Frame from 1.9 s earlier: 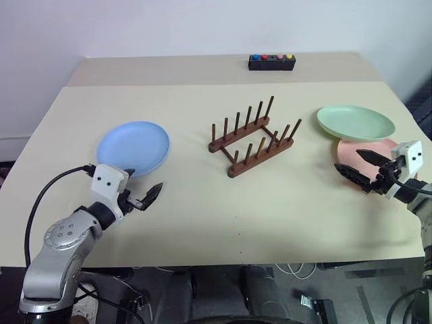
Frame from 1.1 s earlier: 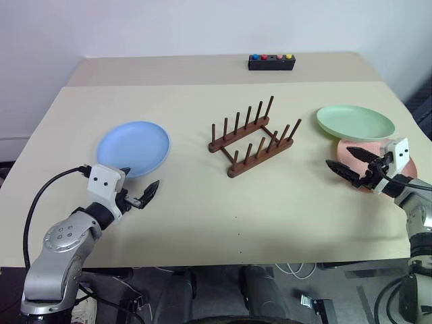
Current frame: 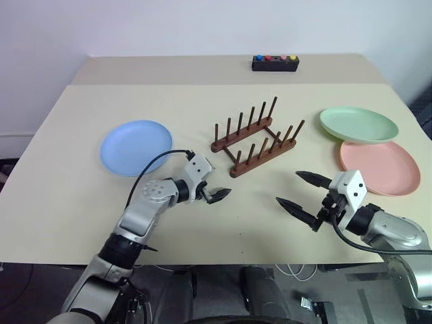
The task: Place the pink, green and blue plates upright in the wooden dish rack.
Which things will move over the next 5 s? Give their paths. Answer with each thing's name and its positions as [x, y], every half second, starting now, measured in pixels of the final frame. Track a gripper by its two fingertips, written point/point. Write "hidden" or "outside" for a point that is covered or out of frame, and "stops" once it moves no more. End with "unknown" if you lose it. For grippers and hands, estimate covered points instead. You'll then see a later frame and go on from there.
wooden dish rack: [254, 140] [258, 142] [256, 148] [278, 168] [285, 172] [286, 171] [286, 171] [285, 170] [282, 161] [277, 144] [275, 136]
left gripper: [232, 190]/[215, 169] [240, 183]/[229, 169] [231, 185]/[224, 174] [238, 196]/[235, 186] [242, 199]/[240, 187] [231, 202]/[229, 191] [231, 202]/[230, 199] [250, 202]/[249, 200] [248, 191]/[247, 188] [243, 173]/[242, 170] [237, 164]/[235, 162]
right gripper: [276, 197]/[296, 172] [276, 194]/[296, 169] [281, 202]/[301, 176] [302, 211]/[325, 186] [308, 210]/[333, 187] [316, 214]/[331, 198] [321, 210]/[324, 207] [313, 203]/[315, 201] [310, 189]/[313, 186] [303, 169]/[306, 167] [307, 163]/[310, 161]

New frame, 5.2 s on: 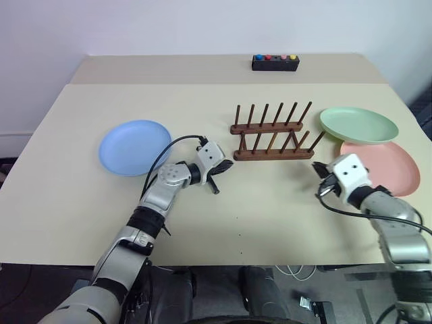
pink plate: [379, 167] [379, 167] [381, 167] [390, 174] [389, 183] [379, 146] [353, 105] [329, 74] [324, 84] [325, 100] [322, 109]
left gripper: [234, 163]/[232, 161] [219, 158]/[217, 156] [231, 178]/[230, 176] [231, 181]/[231, 179] [236, 180]/[235, 177] [250, 176]/[250, 174] [245, 182]/[245, 180] [241, 186]/[240, 184] stops
right gripper: [312, 164]/[315, 162] [336, 172]/[356, 169] [342, 180]/[360, 175] [358, 183]/[361, 180] [356, 198]/[360, 195] [356, 168]/[362, 165] [346, 110]/[350, 108] [334, 67]/[337, 64] [332, 72]/[334, 70] [338, 70]/[342, 68] [358, 92]/[372, 87]

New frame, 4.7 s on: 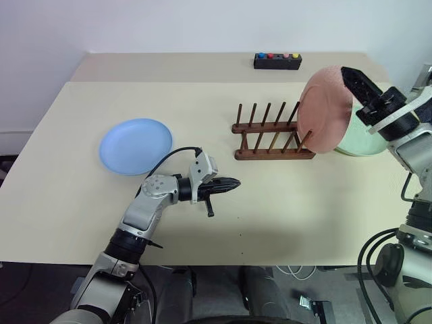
green plate: [352, 130] [352, 130] [352, 130] [357, 126] [393, 88] [419, 37] [364, 54] [308, 71] [290, 78] [295, 79] [292, 87]
left gripper: [240, 184]/[240, 181] [240, 184]/[240, 182] [240, 186]/[240, 184] [239, 188]/[238, 185] [239, 188]/[238, 185] [239, 187]/[238, 184] [233, 184]/[232, 182] [227, 181]/[226, 179] stops
right gripper: [341, 68]/[345, 67] [369, 108]/[390, 100] [352, 146]/[374, 133] [339, 154]/[348, 146] [378, 121]/[382, 116] [415, 64]/[419, 60] [361, 75]/[365, 71] [307, 85]/[311, 83] [290, 89]/[293, 87] [295, 89]/[299, 87] [293, 95]/[297, 94]

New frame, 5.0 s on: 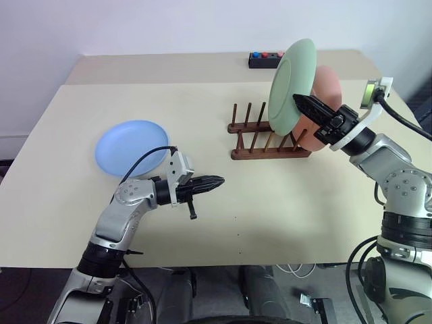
green plate: [292, 87] [286, 109] stops
blue plate: [135, 148] [135, 148] [135, 148] [135, 148] [132, 147] [148, 132] [167, 91] [196, 57] [222, 56] [224, 61] [224, 54]
left gripper: [225, 181]/[224, 178] [224, 181]/[223, 179] [225, 181]/[224, 178] [163, 128]/[137, 117] [110, 145]/[91, 146] [119, 127]/[111, 125] [128, 82]/[125, 79] [151, 39]/[148, 39] [176, 30]/[169, 30] [181, 9]/[154, 15] [126, 5]/[90, 17]
right gripper: [293, 95]/[297, 94] [288, 96]/[302, 91] [300, 78]/[321, 66] [234, 150]/[248, 113] [229, 156]/[240, 120] [233, 153]/[245, 118] [229, 140]/[241, 105] [218, 130]/[227, 95] [214, 129]/[220, 99] [216, 123]/[217, 109] [213, 110]/[213, 103]

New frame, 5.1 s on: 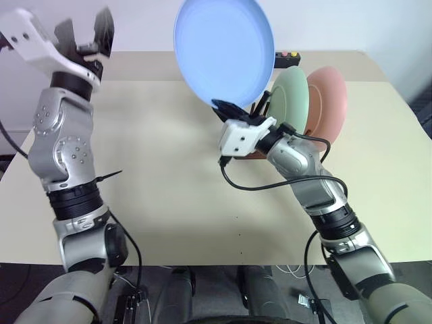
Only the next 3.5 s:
blue plate: [224, 51] [222, 46] [247, 66] [250, 83] [253, 99] [254, 109] stops
left gripper: [107, 7]/[70, 19] [175, 124]/[147, 115] [209, 171]/[190, 151] [212, 173]/[194, 152] [215, 174]/[197, 153] [218, 176]/[200, 154] [217, 176]/[199, 154] [210, 171]/[190, 151]
right gripper: [212, 107]/[212, 100] [215, 62]/[219, 59] [244, 67]/[248, 65] [247, 70]/[251, 68] [250, 73]/[253, 71] [252, 74]/[261, 69] [270, 91]/[299, 74] [333, 160]/[361, 136]

